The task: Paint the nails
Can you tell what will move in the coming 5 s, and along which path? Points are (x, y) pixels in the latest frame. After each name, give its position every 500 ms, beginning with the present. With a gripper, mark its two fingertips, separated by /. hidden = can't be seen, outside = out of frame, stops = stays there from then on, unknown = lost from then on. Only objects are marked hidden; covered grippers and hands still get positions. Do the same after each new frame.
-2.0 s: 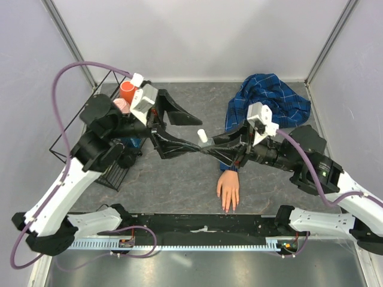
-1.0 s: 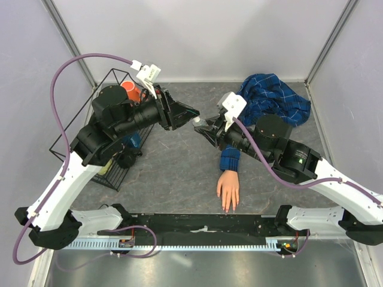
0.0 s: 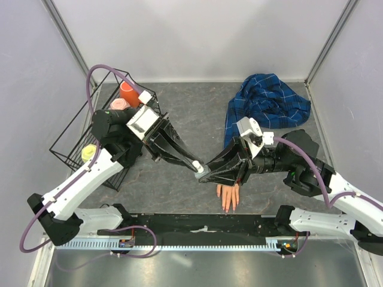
nail polish bottle with white cap: (200, 169) (200, 153) (200, 126) (202, 126) (199, 147) (196, 152) (200, 128) (207, 124) (207, 125) (204, 154) (201, 154)
robot's left gripper: (199, 167)/(199, 167) (193, 123)/(192, 148) (194, 109)/(202, 117) (201, 114)/(203, 115) (204, 153)/(203, 157) (202, 142)/(192, 168) (189, 105)/(196, 117) (202, 113)/(206, 117) (205, 117)/(206, 118) (208, 147)/(208, 147) (205, 146)/(198, 161)
robot's right gripper: (200, 175)/(199, 169) (198, 151)/(199, 145) (195, 128)/(198, 123) (197, 125)/(200, 121) (196, 161)/(196, 155) (195, 162)/(195, 156) (200, 132)/(203, 128) (206, 128)/(209, 123) (207, 127)/(210, 123) (206, 156)/(207, 151) (200, 163)/(200, 158)

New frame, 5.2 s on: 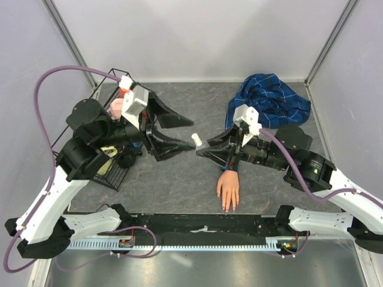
nail polish bottle with white cap: (200, 143) (204, 126) (210, 132) (207, 152) (204, 149) (203, 143) (203, 142) (205, 141) (206, 140) (199, 136) (187, 143)
robot's left gripper: (194, 123)/(196, 145) (196, 109)/(204, 117) (208, 119)/(209, 121) (205, 152)/(203, 155) (204, 130)/(201, 149) (198, 121)/(203, 133) (202, 130)/(204, 138) (202, 132)/(205, 140) (203, 138)/(204, 138) (198, 134)/(198, 134) (185, 141)/(185, 141)
robot's right gripper: (198, 149)/(200, 144) (203, 130)/(206, 126) (207, 130)/(210, 125) (203, 164)/(203, 158) (204, 156)/(205, 151) (200, 148)/(202, 143) (202, 147)/(204, 142) (204, 146)/(207, 141) (205, 146)/(207, 141) (206, 147)/(223, 126) (227, 148)/(247, 131)

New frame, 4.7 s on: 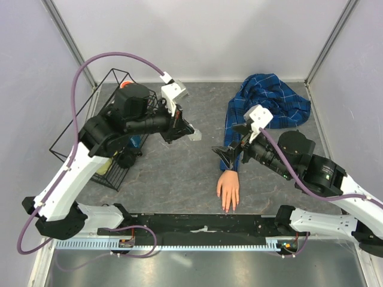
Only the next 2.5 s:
nail polish bottle with white cap: (193, 133) (184, 149) hidden hidden hidden (188, 148)
robot's left gripper: (193, 129)/(193, 129) (183, 146)/(183, 146) (186, 143)/(186, 143) (188, 146)/(188, 146) (180, 143)/(191, 147) (179, 105)/(200, 113)
robot's right gripper: (214, 146)/(232, 127) (232, 150)/(252, 135) (248, 153)/(268, 141) (257, 150)/(277, 140) (258, 149)/(279, 141) (281, 119)/(308, 119)

